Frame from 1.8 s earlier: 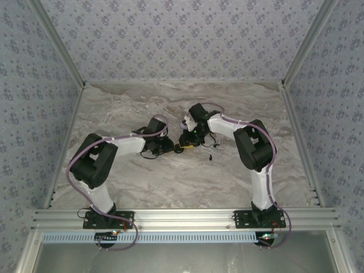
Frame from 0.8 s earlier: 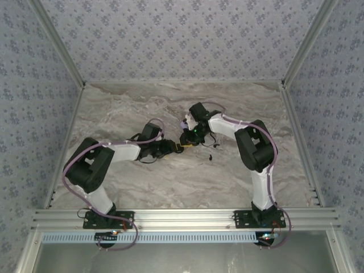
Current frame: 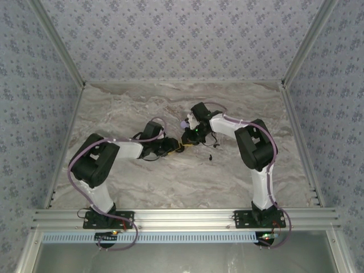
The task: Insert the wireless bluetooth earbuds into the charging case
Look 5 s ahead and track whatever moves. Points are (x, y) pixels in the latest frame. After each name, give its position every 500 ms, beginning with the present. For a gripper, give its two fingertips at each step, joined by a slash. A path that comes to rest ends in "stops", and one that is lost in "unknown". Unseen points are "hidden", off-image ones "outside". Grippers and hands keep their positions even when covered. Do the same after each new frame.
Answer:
black charging case: (180, 148) (180, 147) (180, 147) (180, 146) (179, 143) (180, 130) (182, 120) stops
robot's left gripper: (175, 150)/(179, 147) (176, 148)/(180, 146) (177, 147)/(180, 144) (178, 145)/(181, 143) (177, 145)/(179, 143) (179, 126)/(181, 125) (181, 116)/(182, 116) (182, 116)/(183, 116) (183, 116)/(184, 116) (182, 116)/(184, 116) (180, 122)/(184, 123)
robot's right gripper: (183, 144)/(185, 144) (183, 144)/(185, 144) (184, 143)/(186, 144) (184, 145)/(186, 146) (189, 142)/(194, 144) (199, 124)/(205, 125) (195, 117)/(199, 117) (188, 120)/(191, 119) (186, 118)/(188, 118) (187, 117)/(188, 117) (187, 120)/(188, 119)

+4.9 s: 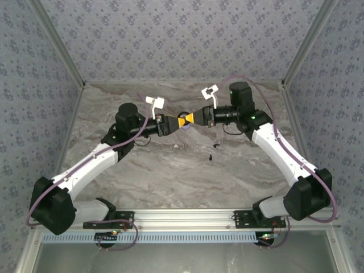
black charging case: (184, 118) (183, 123) (183, 123) (183, 123) (183, 123) (184, 122) (185, 122) (188, 124) stops
robot's left gripper: (180, 120)/(184, 121) (181, 123)/(184, 124) (182, 124)/(184, 125) (181, 124)/(185, 125) (182, 125)/(185, 126) (184, 126)/(185, 126) (182, 124)/(184, 125) (187, 126)/(188, 128) stops
robot's right gripper: (188, 118)/(189, 117) (187, 122)/(188, 122) (187, 122)/(188, 122) (187, 122)/(188, 121) (187, 122)/(188, 121) (186, 122)/(189, 121) (190, 124)/(195, 121) (190, 126)/(196, 123) (193, 122)/(200, 119) (194, 121)/(202, 118) (192, 127)/(199, 123)

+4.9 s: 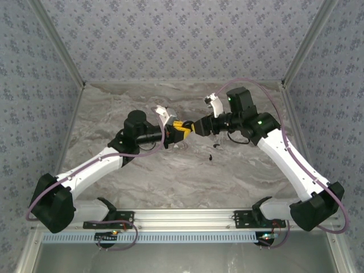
robot's right gripper: (192, 127)/(199, 123) (193, 124)/(201, 120) (196, 121)/(205, 118) (219, 126)/(228, 127) (218, 145)/(223, 145) (216, 148)/(217, 148) (216, 147)/(216, 147) (210, 144)/(212, 144) (207, 137)/(213, 137) (208, 140)/(215, 139) (207, 142)/(214, 141)

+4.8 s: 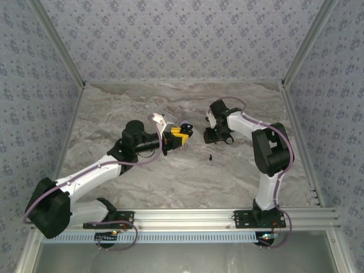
robot's right gripper: (208, 141)/(215, 140) (208, 142)/(215, 140) (208, 141)/(215, 140) (209, 140)/(215, 139) (209, 140)/(214, 140) (210, 140)/(214, 140) (211, 140)/(214, 140) (209, 133)/(212, 134) (204, 126)/(207, 126) (195, 121)/(198, 121) (189, 118)/(192, 117)

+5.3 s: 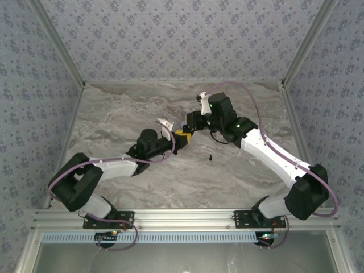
black charging case: (188, 131) (187, 129) (187, 127) (187, 126) (187, 125) (187, 125) (187, 125) (185, 126) (179, 127) (176, 128) (176, 129)
robot's left gripper: (187, 133)/(189, 135) (187, 131)/(189, 133) (187, 130)/(189, 131) (187, 129)/(189, 131) (188, 128)/(190, 130) (188, 128)/(190, 129) (188, 127)/(189, 128) (185, 128)/(187, 129) (178, 130)/(180, 132) (175, 132)/(177, 133) (175, 133)/(177, 134)
robot's right gripper: (187, 118)/(190, 117) (186, 118)/(189, 117) (186, 118)/(189, 117) (186, 118)/(189, 117) (185, 118)/(189, 117) (185, 118)/(188, 118) (183, 120)/(189, 119) (194, 118)/(202, 116) (211, 132)/(220, 132) (216, 151)/(221, 151) (216, 160)/(219, 160)

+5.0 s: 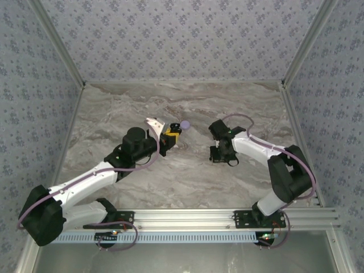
black earbud: (210, 158) hidden hidden (200, 153) (200, 153) (200, 153) (200, 153) (200, 154) (199, 156) stops
robot's right gripper: (216, 160)/(219, 160) (215, 161)/(217, 161) (210, 158)/(212, 158) (203, 154)/(204, 154) (199, 147)/(201, 147) (201, 146)/(201, 146) (202, 149)/(202, 149) (201, 152)/(202, 152) (200, 156)/(201, 156) (195, 153)/(201, 152) (193, 157)/(199, 155)

